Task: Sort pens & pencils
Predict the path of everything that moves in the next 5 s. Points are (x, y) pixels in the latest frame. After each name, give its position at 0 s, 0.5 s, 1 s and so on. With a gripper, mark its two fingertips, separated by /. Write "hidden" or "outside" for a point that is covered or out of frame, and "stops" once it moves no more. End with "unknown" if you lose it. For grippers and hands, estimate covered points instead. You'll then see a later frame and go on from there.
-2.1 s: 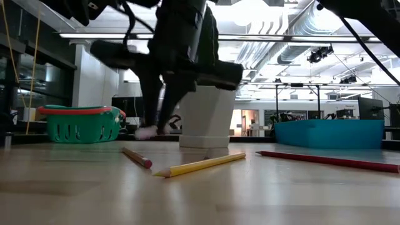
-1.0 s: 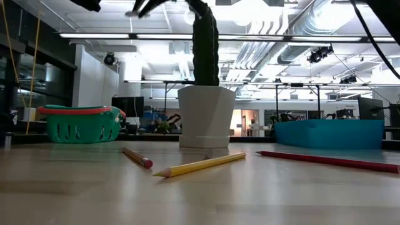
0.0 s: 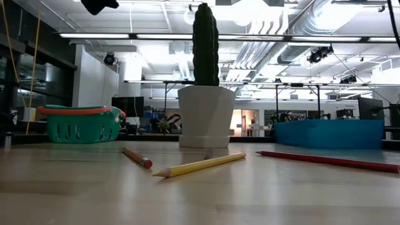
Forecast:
pale pink pen: hidden (259, 7) (270, 28) (294, 71) (315, 95) (314, 116) hidden hidden hidden hidden hidden
robot's left gripper: (117, 7)/outside (125, 15)/(120, 7) (129, 11)/(124, 3) (130, 14)/(127, 5) (131, 15)/(129, 7) (130, 16)/(129, 7) (133, 22)/(130, 14) (138, 56)/(129, 51) (137, 95)/(122, 93) (136, 123)/(119, 123) (144, 129)/(127, 130)
robot's right gripper: outside (259, 8)/(259, 8) (271, 30)/(271, 31) (296, 72)/(297, 72) (316, 97)/(317, 97) (317, 118)/(318, 119) (310, 119)/(315, 121) (289, 100)/(293, 102) (285, 40)/(287, 46) (279, 26)/(281, 33) (276, 21)/(277, 28)

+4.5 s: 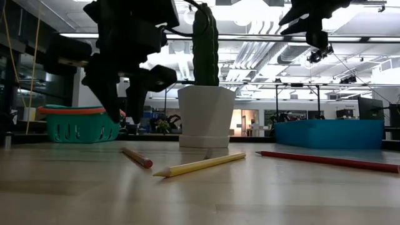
orange pencil with eraser: (136, 157) (136, 157) (136, 157) (138, 157) (141, 156) (144, 156) (143, 152) (159, 108) (157, 85) (143, 80) (129, 74)
robot's left gripper: (136, 123)/(119, 123) (144, 129)/(127, 130) (136, 139)/(118, 140) (133, 154)/(114, 156) (135, 155)/(117, 156) (130, 155)/(125, 156) (129, 149)/(126, 149) (142, 113)/(139, 113) (141, 90)/(140, 90) (138, 71)/(137, 71) (124, 66)/(124, 66)
robot's right gripper: (279, 26)/(281, 33) (276, 21)/(277, 28) stops

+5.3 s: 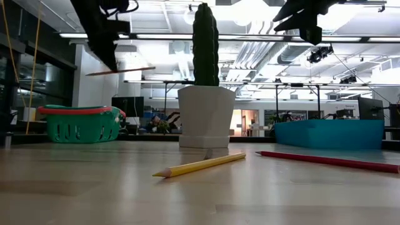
orange pencil with eraser: (121, 71) (113, 76) (107, 80) (102, 81) (96, 81) (93, 82) (96, 84) (99, 86) (102, 92) (105, 98) hidden
robot's left gripper: (115, 72)/(115, 72) (109, 76)/(109, 76) (101, 80)/(102, 80) (93, 81)/(94, 81) (88, 82)/(89, 82) (88, 82)/(90, 82) (88, 82)/(90, 82) (97, 82)/(99, 82) (98, 98)/(100, 98) (102, 97)/(106, 98) (104, 97)/(110, 98)
robot's right gripper: (273, 22)/(274, 29) (274, 17)/(275, 25) (275, 12)/(275, 20) (273, 9)/(274, 18) (275, 2)/(274, 11) (276, 1)/(275, 10) (277, 1)/(276, 10) (277, 1)/(276, 10) (280, 5)/(279, 14) stops

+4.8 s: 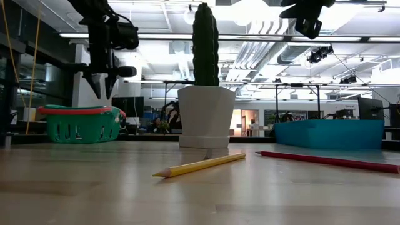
robot's left gripper: (99, 97)/(106, 98) (125, 85)/(130, 85) (143, 59)/(145, 56) (141, 39)/(143, 32) (143, 54)/(148, 45) (162, 62)/(169, 54) (191, 77)/(201, 72) (205, 97)/(216, 94) (186, 105)/(197, 103) (190, 120)/(201, 118) (205, 128)/(217, 125)
robot's right gripper: (282, 6)/(281, 15) (282, 6)/(281, 15) (282, 5)/(281, 13) (296, 10)/(295, 19) (312, 25)/(310, 35) (300, 31)/(300, 40) (307, 66)/(306, 71) (297, 63)/(296, 68) stops

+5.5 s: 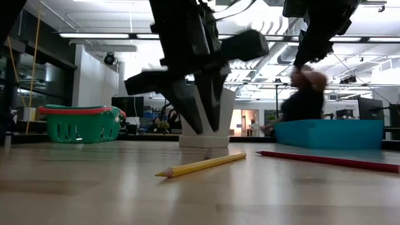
robot's left gripper: (203, 134)/(214, 132) (193, 114)/(202, 112) (134, 0)/outside outside outside outside outside outside outside outside outside
robot's right gripper: (298, 61)/(297, 66) (304, 55)/(301, 62) (268, 18)/(268, 30) (239, 28)/(244, 38) (265, 53)/(271, 58) (297, 108)/(303, 108) (314, 136)/(320, 135) (280, 135)/(286, 134) (288, 136)/(294, 136) (288, 130)/(295, 132) (294, 132)/(301, 133)

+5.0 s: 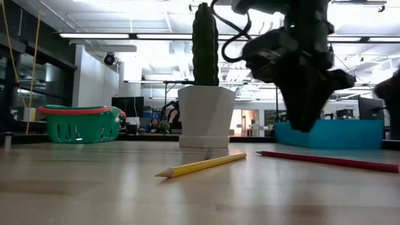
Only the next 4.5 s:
red pencil: (329, 161) (329, 161) (329, 161) (330, 161) (333, 161) (333, 159) (336, 159) (335, 159) (333, 159) (285, 135)
robot's right gripper: (294, 132)/(301, 133) (296, 139)/(303, 140) (300, 155)/(308, 155) (305, 162)/(313, 161) (308, 162)/(312, 161) (309, 160)/(312, 160) (316, 159)/(318, 159) (310, 160)/(312, 160) (308, 160)/(309, 160) (266, 134)/(267, 134)

